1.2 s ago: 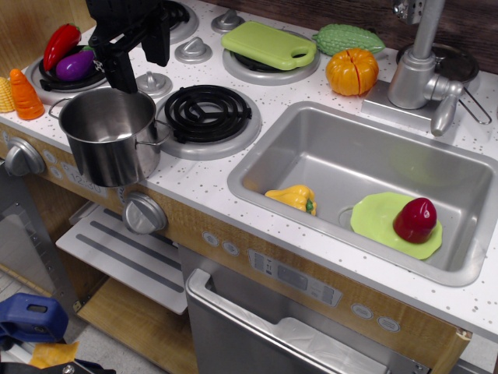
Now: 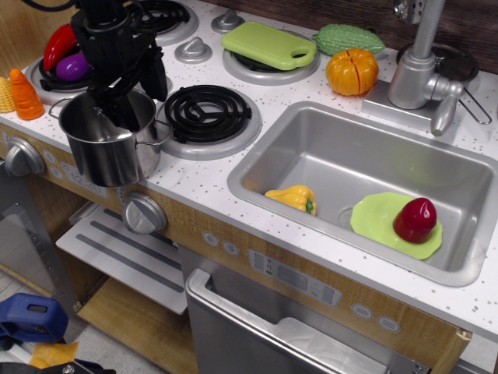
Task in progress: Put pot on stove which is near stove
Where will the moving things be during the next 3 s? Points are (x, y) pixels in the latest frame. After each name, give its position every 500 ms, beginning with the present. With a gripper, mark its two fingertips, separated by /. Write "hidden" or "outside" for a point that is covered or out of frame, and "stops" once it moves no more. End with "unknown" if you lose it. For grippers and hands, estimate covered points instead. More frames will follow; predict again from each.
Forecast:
stainless steel pot: (111, 136) (117, 123) (122, 110) (128, 96) (149, 90) (174, 85) (198, 81)
black robot gripper: (133, 129)/(162, 100) (140, 110)/(163, 88) (148, 90)/(164, 76) (155, 70)/(165, 65) (175, 63)/(183, 59) (197, 59)/(206, 55) (220, 55)/(229, 51)

